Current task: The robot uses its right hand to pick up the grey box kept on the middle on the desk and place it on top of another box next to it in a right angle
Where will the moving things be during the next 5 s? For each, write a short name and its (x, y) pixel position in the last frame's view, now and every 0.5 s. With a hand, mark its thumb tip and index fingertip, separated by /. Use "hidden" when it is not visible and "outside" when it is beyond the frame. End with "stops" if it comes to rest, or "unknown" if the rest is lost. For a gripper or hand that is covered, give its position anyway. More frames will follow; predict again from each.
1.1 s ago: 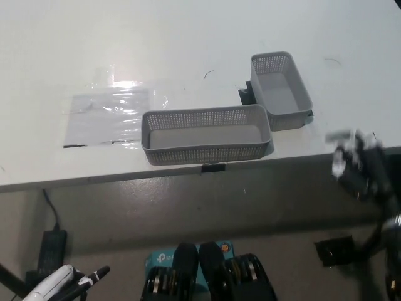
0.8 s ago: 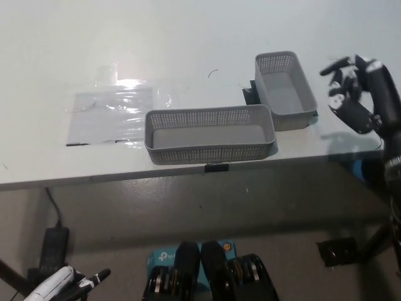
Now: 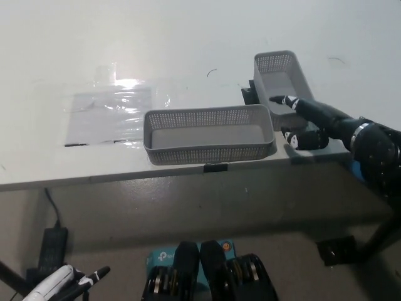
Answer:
short grey perforated basket: (283, 91) (282, 89) (276, 87) (276, 83) (278, 78) (289, 78) (290, 66) (273, 38) (243, 87) (237, 105) (234, 106)
left robot hand: (109, 268)/(83, 299) (108, 270)/(82, 300) (108, 265)/(83, 299) (109, 264)/(83, 298) (108, 264)/(85, 298) (106, 263)/(85, 297) (106, 262)/(84, 297) (105, 262)/(83, 297) (106, 259)/(82, 294) (107, 257)/(79, 291) (109, 254)/(84, 287)
right robot hand: (283, 129)/(270, 99) (290, 126)/(279, 99) (279, 119)/(265, 98) (277, 115)/(264, 98) (273, 99)/(271, 83) (275, 86)/(279, 72) (269, 73)/(273, 59) (252, 51)/(255, 35) (224, 106)/(222, 92) (220, 129)/(217, 118) (216, 141)/(214, 130)

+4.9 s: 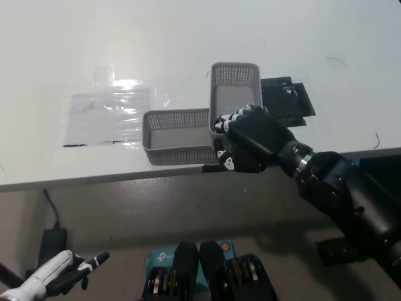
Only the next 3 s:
short grey perforated basket: (236, 106) (231, 107) (216, 105) stops
left robot hand: (108, 255)/(84, 288) (110, 252)/(84, 285) (109, 254)/(83, 289) (109, 258)/(83, 294) (108, 260)/(80, 295) (107, 260)/(81, 295) (107, 261)/(84, 297)
right robot hand: (217, 140)/(214, 129) (214, 144)/(212, 130) (204, 168)/(182, 108) (219, 164)/(203, 90) (293, 143)/(304, 51) (335, 180)/(335, 155) (340, 208)/(337, 194)

